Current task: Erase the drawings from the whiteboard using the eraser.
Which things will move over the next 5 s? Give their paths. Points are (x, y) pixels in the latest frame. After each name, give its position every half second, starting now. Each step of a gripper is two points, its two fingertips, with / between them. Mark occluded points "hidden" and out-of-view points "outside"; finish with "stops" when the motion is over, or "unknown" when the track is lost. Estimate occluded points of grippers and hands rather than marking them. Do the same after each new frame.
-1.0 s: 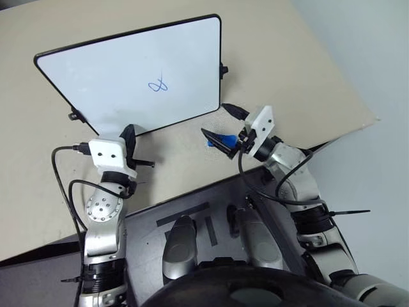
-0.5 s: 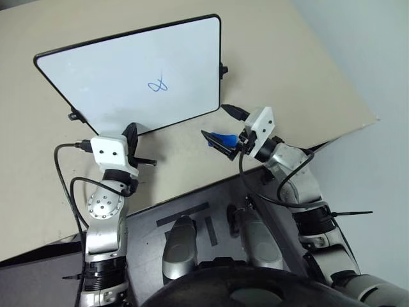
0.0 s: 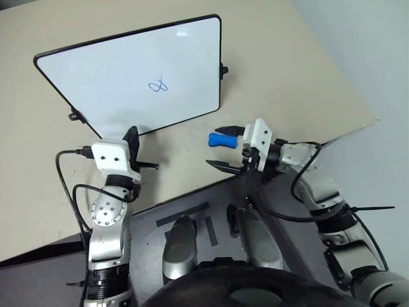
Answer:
blue bone-shaped eraser: (222, 141) (222, 139) (222, 138) (216, 129) (175, 98) (163, 94) (152, 101) (153, 98) (170, 106) (211, 144) (213, 143)
right gripper: (215, 130)/(206, 161) (219, 137)/(212, 165) (220, 136)/(214, 148) (214, 128)/(212, 132) (173, 99)/(172, 103) (162, 95)/(162, 100) (150, 103)/(150, 108) (151, 99)/(152, 104) (168, 107)/(168, 110) (206, 146)/(208, 138) (203, 145)/(204, 123)

